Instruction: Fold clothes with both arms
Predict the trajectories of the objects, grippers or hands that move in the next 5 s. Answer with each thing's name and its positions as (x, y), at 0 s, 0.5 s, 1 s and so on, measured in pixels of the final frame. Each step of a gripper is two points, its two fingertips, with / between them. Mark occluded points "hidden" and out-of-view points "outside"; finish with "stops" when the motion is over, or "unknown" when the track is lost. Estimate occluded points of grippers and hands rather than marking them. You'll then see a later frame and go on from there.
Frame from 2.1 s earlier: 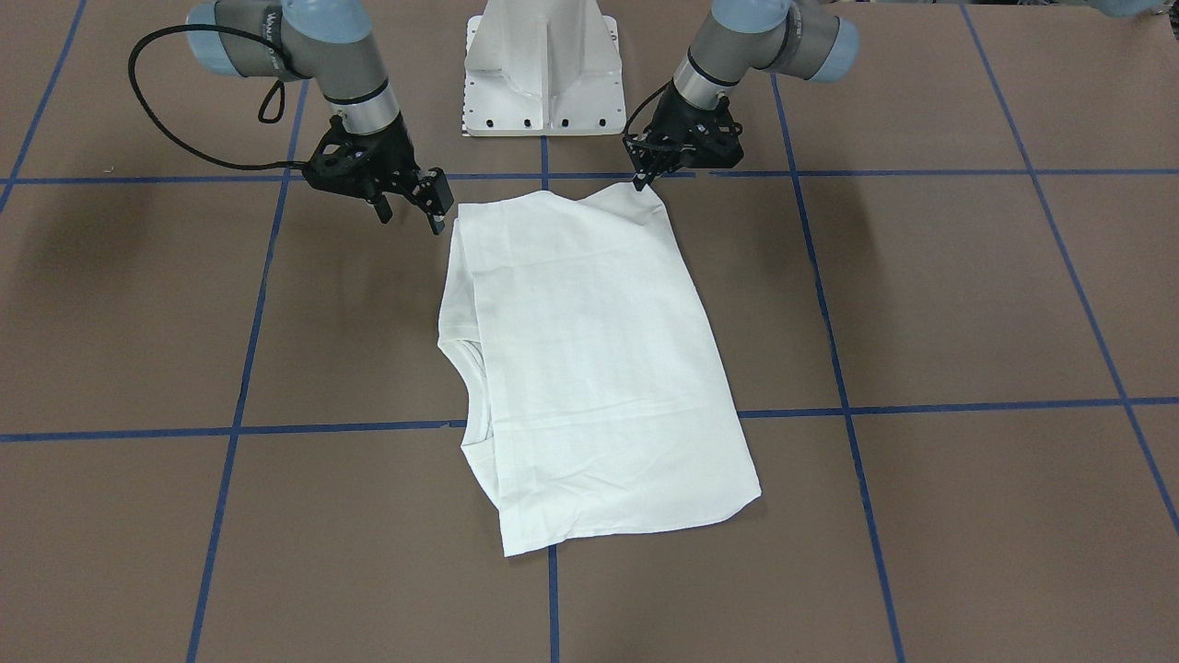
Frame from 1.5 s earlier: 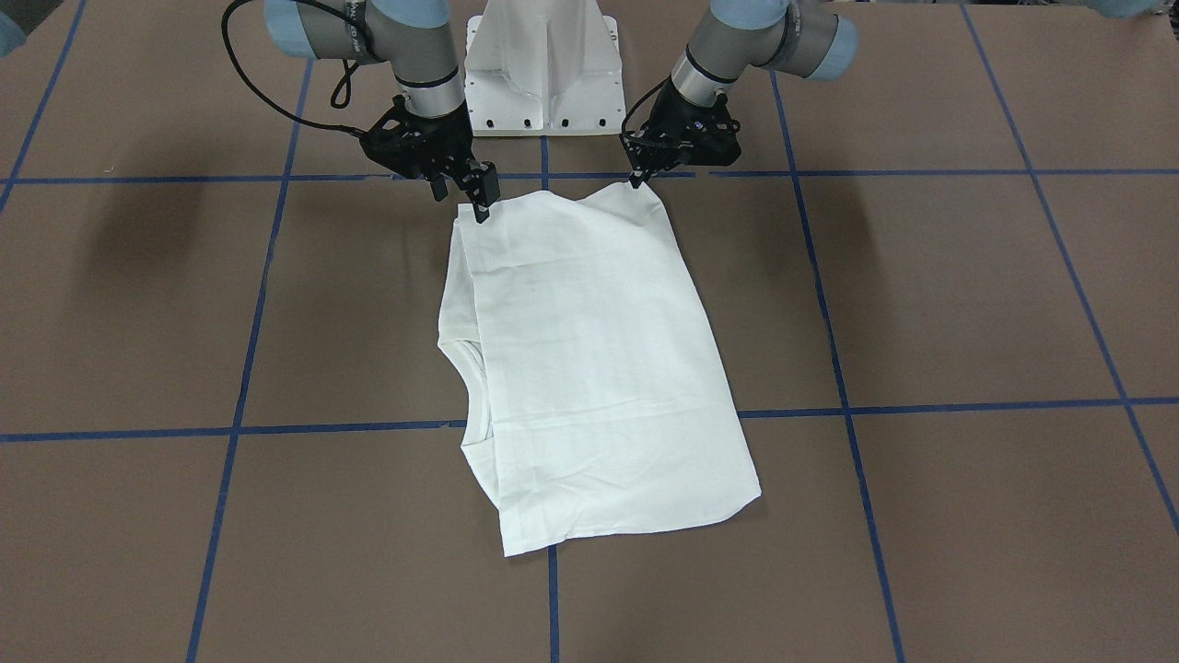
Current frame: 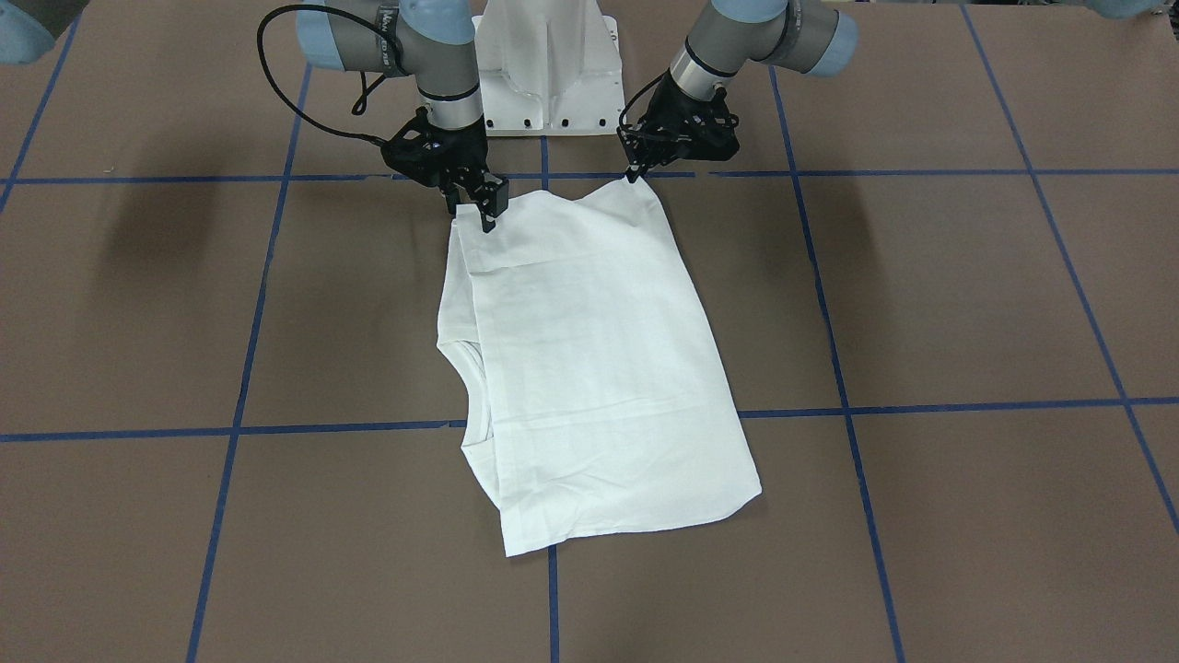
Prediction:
white t-shirt: (589, 372) (584, 358) (578, 344) (570, 320) (557, 260) (564, 289) (571, 318) (575, 337) (575, 346) (576, 353) (577, 358)
robot's left gripper: (631, 181)/(630, 181) (630, 180)/(629, 180) (628, 176)/(627, 176) (623, 123)/(623, 123) (628, 83)/(627, 83) (643, 176)/(642, 176) (669, 236)/(668, 236) (685, 286)/(684, 286) (697, 332)/(696, 332) (704, 355)/(703, 356) (710, 362)/(694, 364)
robot's right gripper: (488, 229)/(456, 212) (476, 227)/(467, 223) (472, 220)/(468, 218) (465, 158)/(460, 156) (447, 116)/(441, 113) (463, 186)/(457, 184) (494, 284)/(488, 282) (496, 332)/(490, 330) (503, 367)/(497, 364) (502, 384)/(496, 382) (508, 395)/(482, 385)

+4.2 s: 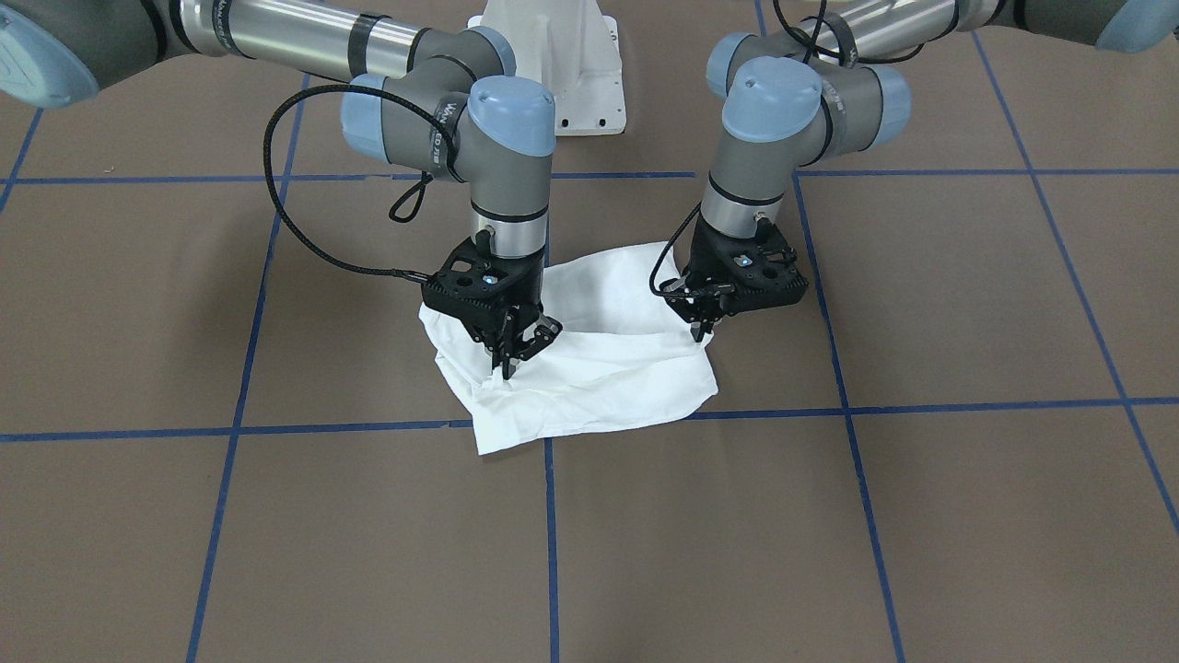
robot's left gripper: (702, 342)/(700, 342) (706, 361)/(705, 361) (720, 356)/(679, 358) (752, 344)/(684, 338) (763, 343)/(694, 335) (765, 337)/(696, 328) (766, 332)/(697, 322) (762, 334)/(695, 326) (747, 349)/(681, 346) (751, 379)/(686, 381) (811, 455)/(741, 465)
robot's right gripper: (506, 377)/(499, 375) (500, 387)/(493, 385) (517, 396)/(475, 380) (546, 366)/(481, 346) (563, 342)/(498, 333) (564, 421)/(498, 412) (556, 497)/(485, 488) (554, 503)/(478, 497) (494, 463)/(414, 461) (479, 452)/(399, 451) (477, 451)/(397, 450)

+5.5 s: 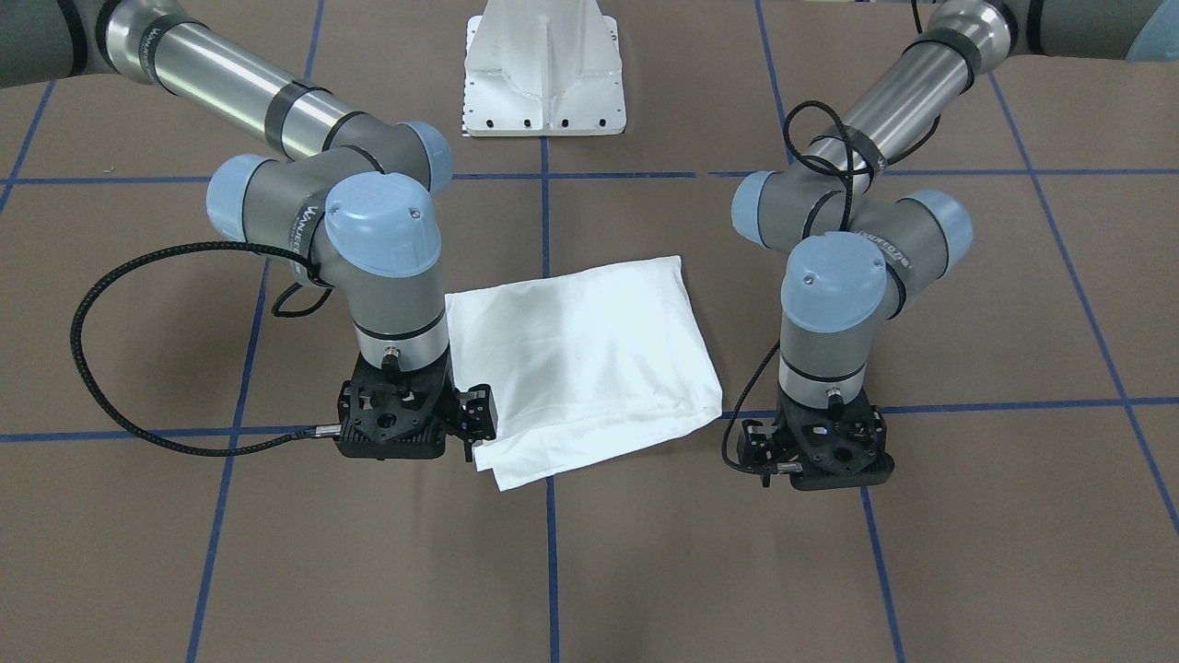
robot's left gripper: (845, 463)/(769, 466) (936, 380)/(854, 361) (1136, 328)/(1042, 301) outside outside outside outside stops
robot's right gripper: (455, 455)/(374, 455) (268, 431)/(175, 446) outside outside outside stops

